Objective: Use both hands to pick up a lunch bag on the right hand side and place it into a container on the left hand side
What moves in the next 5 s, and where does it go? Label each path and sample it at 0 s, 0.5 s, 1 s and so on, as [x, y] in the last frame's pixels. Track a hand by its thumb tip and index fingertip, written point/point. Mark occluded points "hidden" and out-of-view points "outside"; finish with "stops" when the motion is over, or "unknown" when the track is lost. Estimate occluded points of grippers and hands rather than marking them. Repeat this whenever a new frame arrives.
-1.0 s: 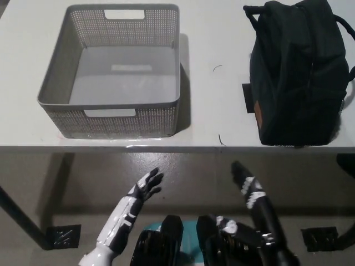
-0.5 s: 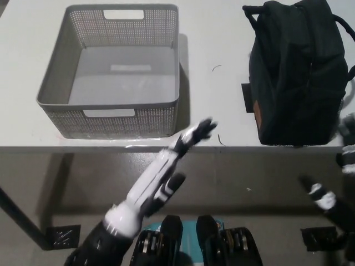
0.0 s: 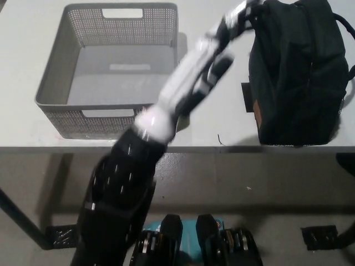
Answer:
black lunch bag: [298, 72] [298, 72] [298, 72] [298, 72] [297, 71] [293, 68] [301, 62] [299, 35] [262, 7] [158, 6] [77, 23]
left robot hand: [230, 58]/[256, 0] outside outside outside [273, 48]/[266, 40] [276, 57]/[267, 52] [288, 42]/[277, 39] [298, 21]/[287, 18] outside outside outside
right robot hand: outside outside outside outside outside [315, 72]/[337, 46] [324, 60]/[347, 29] [334, 42]/[354, 11] outside outside outside

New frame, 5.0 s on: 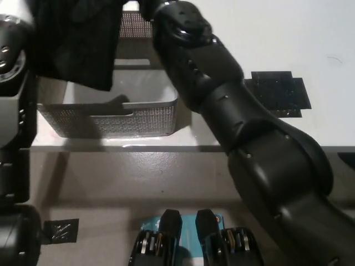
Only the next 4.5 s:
black lunch bag: [77, 23] [66, 24] [78, 18] [108, 40] [116, 46] [119, 48] stops
left robot hand: outside outside outside outside outside outside [58, 145]/[58, 124] [113, 213]/[133, 188] [125, 217]/[145, 199] [126, 211]/[146, 193]
right robot hand: outside outside outside outside [235, 4]/[288, 0] [251, 43]/[300, 1] [245, 142]/[286, 92] [204, 230]/[235, 188] [201, 228]/[231, 185] [200, 226]/[227, 180]

